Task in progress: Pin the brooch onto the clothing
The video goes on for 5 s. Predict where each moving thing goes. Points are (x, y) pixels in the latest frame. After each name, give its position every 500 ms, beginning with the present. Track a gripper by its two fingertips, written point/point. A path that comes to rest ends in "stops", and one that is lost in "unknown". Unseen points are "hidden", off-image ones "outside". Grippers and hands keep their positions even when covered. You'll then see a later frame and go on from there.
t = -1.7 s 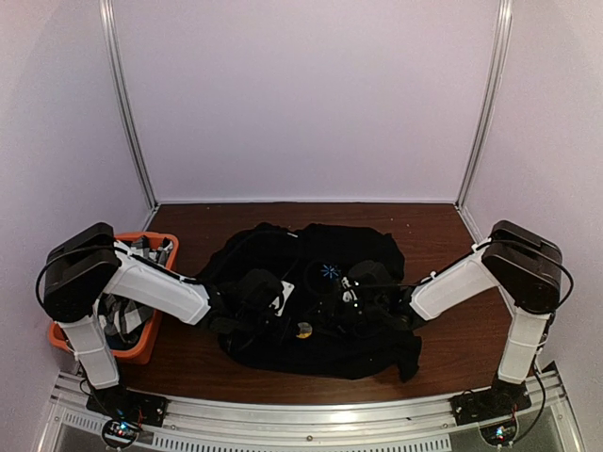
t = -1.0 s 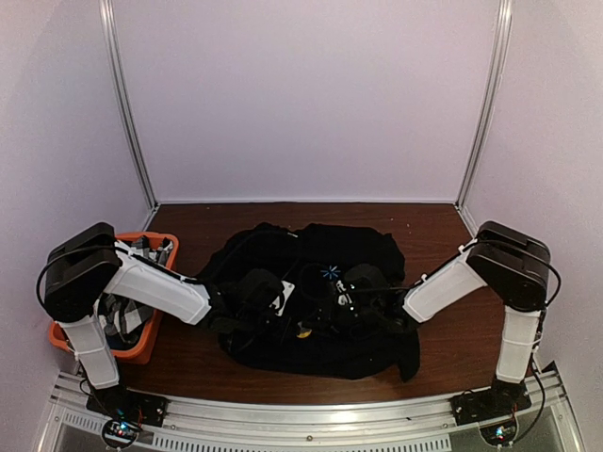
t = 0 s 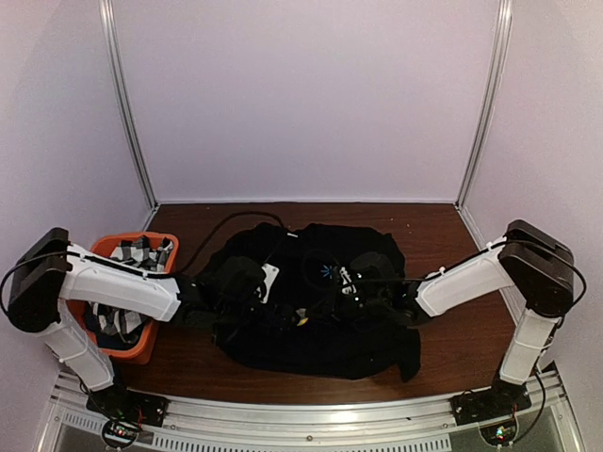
round brooch with white back: (301, 316) (303, 301) hidden hidden hidden hidden hidden hidden (306, 298) (309, 305) (313, 313)
left gripper: (296, 315)/(294, 323) (299, 303)/(297, 309) (304, 298)/(304, 303) (309, 297)/(309, 302) (311, 299)/(311, 304) (313, 303)/(313, 308) (316, 307)/(316, 312) (315, 300)/(315, 305) (312, 296)/(311, 300) (312, 302)/(311, 306) (316, 310)/(315, 314)
right gripper: (307, 313)/(310, 319) (310, 296)/(312, 301) (308, 292)/(310, 298) (307, 294)/(309, 300) (308, 297)/(310, 302) (308, 300)/(310, 306) (309, 302)/(311, 309) (310, 295)/(314, 306) (332, 265)/(342, 284) (336, 268)/(340, 288) (326, 292)/(323, 308)

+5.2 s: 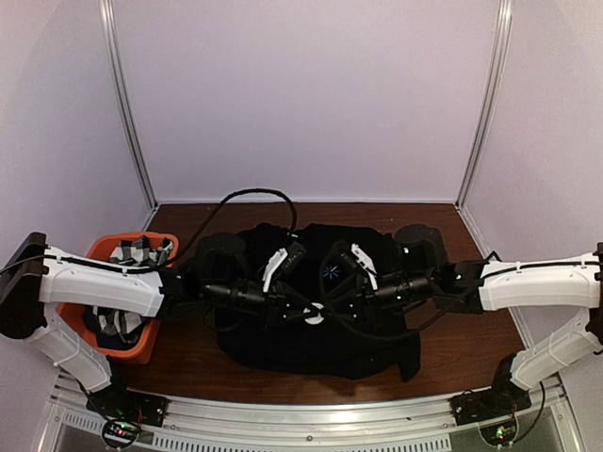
round brooch with white back: (314, 314) (314, 313) (305, 306) (301, 299) (300, 296) (297, 292) (293, 287) (303, 296) (309, 311) (305, 316) (304, 317)
left gripper: (317, 311)/(316, 315) (317, 310)/(317, 314) (308, 303)/(307, 307) (303, 297)/(302, 300) (301, 293)/(301, 297) (298, 288)/(297, 294) (292, 278)/(291, 290) (281, 258)/(291, 282) (283, 277)/(294, 312) (298, 288)/(302, 316) (302, 299)/(303, 318)
right gripper: (323, 299)/(321, 314) (323, 305)/(321, 317) (318, 301)/(317, 311) (314, 295)/(314, 304) (311, 292)/(311, 299) (305, 291)/(305, 295) (299, 285)/(299, 290) (307, 293)/(308, 297) (313, 306)/(314, 310) (309, 311)/(310, 315) (308, 313)/(309, 316)

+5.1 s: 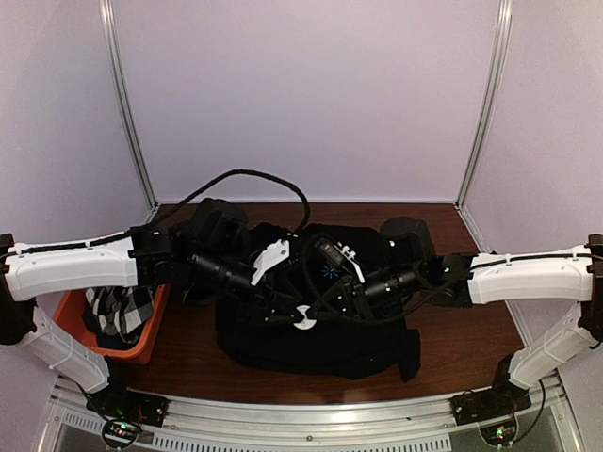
round brooch with white back: (304, 317) (304, 319) (303, 321) (303, 322) (304, 322) (325, 286) (334, 245) (314, 237) (302, 243) stops
left gripper: (302, 300)/(303, 318) (302, 306)/(302, 321) (303, 310)/(303, 323) (306, 313)/(305, 325) (299, 292)/(302, 315) (263, 238)/(264, 265) (251, 225)/(243, 241) (264, 238)/(253, 253) (261, 240)/(249, 254) (259, 240)/(247, 251) (262, 244)/(252, 253)
right gripper: (308, 313)/(309, 316) (307, 315)/(308, 318) (307, 316)/(308, 320) (307, 317)/(308, 321) (308, 317)/(309, 321) (327, 283)/(328, 286) (335, 243)/(337, 246) (314, 234)/(316, 237) (302, 239)/(304, 242) stops

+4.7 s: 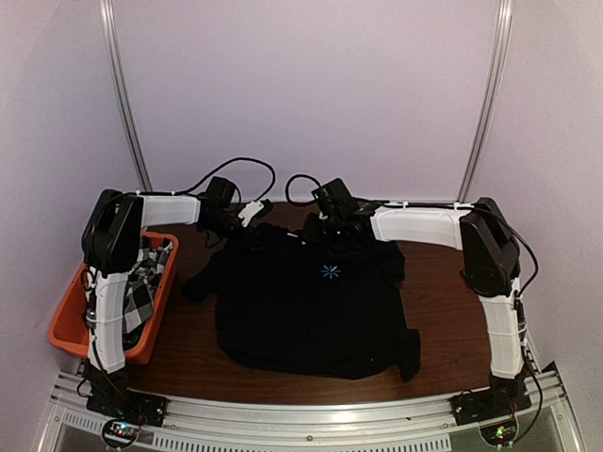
round brooch with white back: (305, 239) (302, 249) (298, 257) (300, 256) (295, 254) (291, 256) (290, 259) (290, 260) (289, 263) (287, 269) (288, 274)
left gripper: (263, 241)/(251, 251) (262, 246)/(253, 254) (261, 248)/(256, 252) (262, 251)/(258, 254) (266, 258)/(263, 261) (270, 260)/(267, 263) (273, 262)/(269, 265) stops
right gripper: (304, 235)/(307, 238) (301, 245)/(304, 248) (298, 253)/(301, 256) (301, 252)/(304, 255) (296, 251)/(299, 254) (292, 253)/(295, 256) (291, 255)/(294, 259) (291, 257)/(294, 260) (289, 260)/(292, 263) (287, 265)/(290, 268) (289, 270)/(292, 273)

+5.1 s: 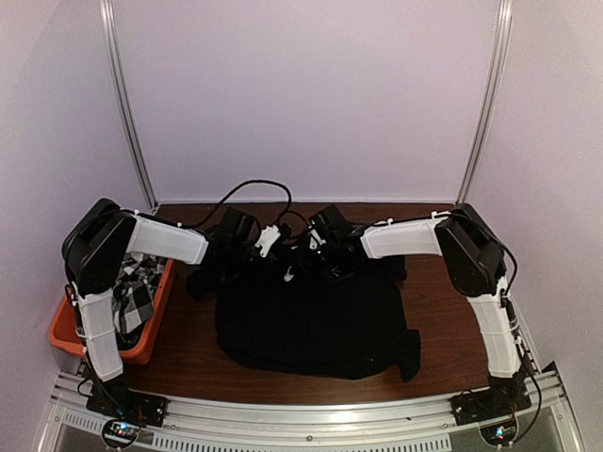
round brooch with white back: (289, 274) (289, 278) (288, 278) (288, 278) (288, 278) (287, 278) (286, 280) (284, 282) (282, 285) (282, 289) (282, 296)
left gripper: (276, 266)/(272, 268) (276, 266)/(272, 268) (272, 274)/(264, 286) (276, 275)/(266, 287) (278, 277)/(270, 287) (280, 280)/(273, 287) (279, 280)/(273, 286) (278, 280)/(273, 286) (277, 281)/(273, 287) (277, 283)/(273, 288) (276, 285)/(271, 292)
right gripper: (290, 270)/(293, 273) (290, 273)/(293, 276) (290, 273)/(293, 276) (290, 273)/(293, 276) (289, 273)/(292, 276) (288, 273)/(291, 276) (287, 275)/(290, 278) (285, 278)/(288, 280) (283, 280)/(286, 283) (283, 285)/(285, 287) (283, 291)/(285, 294)

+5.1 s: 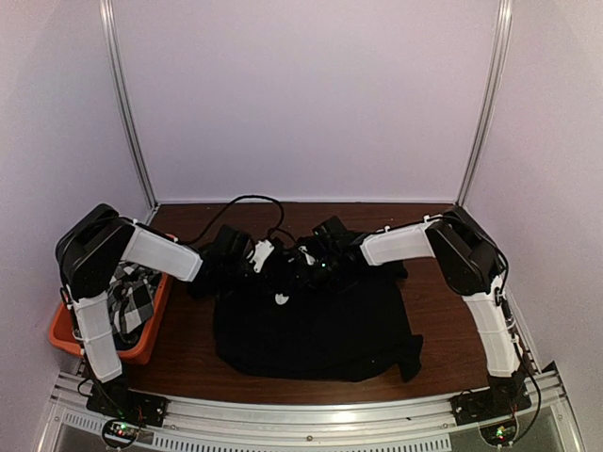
round brooch with white back: (282, 298) (286, 298) (289, 293) (293, 298) (296, 303) (293, 300) (292, 299) (291, 299) (293, 302) stops
left gripper: (275, 286)/(270, 293) (275, 283)/(269, 295) (272, 270)/(270, 287) (279, 276)/(280, 295) (286, 281)/(289, 302) (287, 282)/(290, 300) (287, 283)/(288, 299) (288, 285)/(288, 298) (291, 288)/(290, 299) (293, 294)/(291, 303) (293, 297)/(291, 304)
right gripper: (283, 293)/(285, 296) (288, 293)/(290, 296) (290, 288)/(293, 291) (294, 293)/(297, 296) (297, 297)/(300, 300) (294, 294)/(297, 297) (293, 294)/(296, 296) (292, 293)/(295, 296) (294, 297)/(297, 300) stops

